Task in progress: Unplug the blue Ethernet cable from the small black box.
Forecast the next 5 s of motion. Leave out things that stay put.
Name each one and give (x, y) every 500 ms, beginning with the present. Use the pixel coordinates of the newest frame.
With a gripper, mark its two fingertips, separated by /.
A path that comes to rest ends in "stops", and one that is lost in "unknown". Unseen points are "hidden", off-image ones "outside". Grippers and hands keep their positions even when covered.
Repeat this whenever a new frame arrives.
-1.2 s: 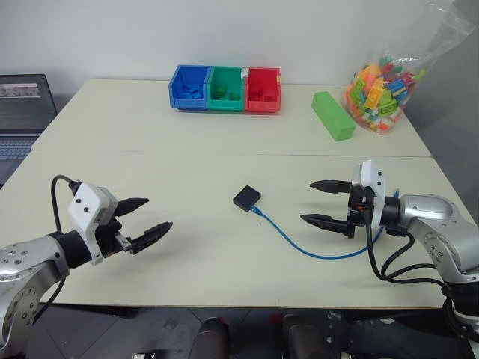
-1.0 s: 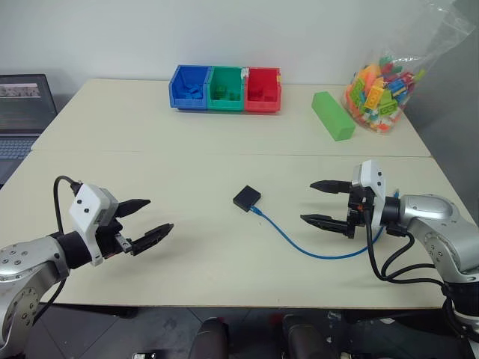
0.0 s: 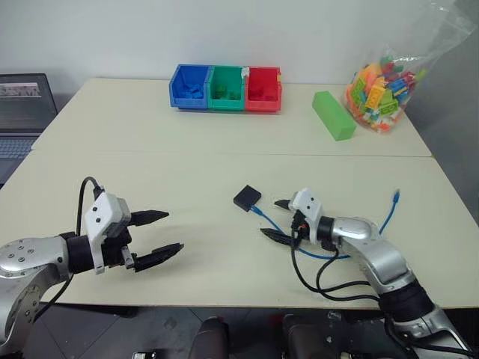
small black box: (247, 198) (247, 198) (247, 194) (241, 175) (216, 178) (210, 184) (212, 185) (215, 187) (219, 195) (222, 202) (220, 198)
blue Ethernet cable: (335, 257) (335, 257) (335, 255) (333, 243) (322, 223) (319, 222) (319, 223) (320, 226) (322, 230) stops
left gripper: (169, 214)/(184, 245) (183, 218)/(194, 252) (183, 212)/(194, 244) (186, 194)/(200, 217) (204, 183)/(212, 197) (213, 188)/(216, 196) (214, 193)/(216, 197) (217, 195)/(218, 199) (220, 203)/(221, 208) (221, 210)/(222, 217) (219, 206)/(219, 213)
right gripper: (274, 203)/(260, 229) (259, 201)/(245, 220) (256, 201)/(252, 206) (253, 182)/(251, 188) (231, 180)/(233, 188) (226, 185)/(228, 194) (228, 185)/(230, 194) (237, 185)/(239, 209) (245, 189)/(244, 218) (246, 194)/(240, 216) (241, 195)/(235, 212)

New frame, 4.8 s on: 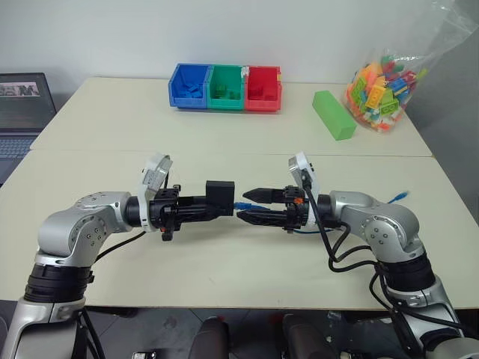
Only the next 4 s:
small black box: (220, 198) (220, 197) (220, 196) (220, 197) (206, 193) (204, 193) (150, 147) (147, 174) (147, 184)
blue Ethernet cable: (323, 231) (323, 234) (323, 238) (323, 239) (329, 247) (347, 227) stops
left gripper: (219, 206)/(219, 213) (219, 206)/(219, 212) (219, 204)/(219, 211) (219, 204)/(219, 211) (207, 200)/(207, 206) (206, 200)/(207, 206) (153, 150)/(161, 155) (147, 176)/(158, 179) (138, 182)/(162, 185)
right gripper: (242, 194)/(237, 214) (239, 197)/(235, 210) (237, 201)/(234, 206) (237, 201)/(234, 206) (272, 185)/(270, 188) (291, 162)/(289, 165) (260, 156)/(246, 184) (247, 168)/(236, 196) (249, 170)/(237, 197)

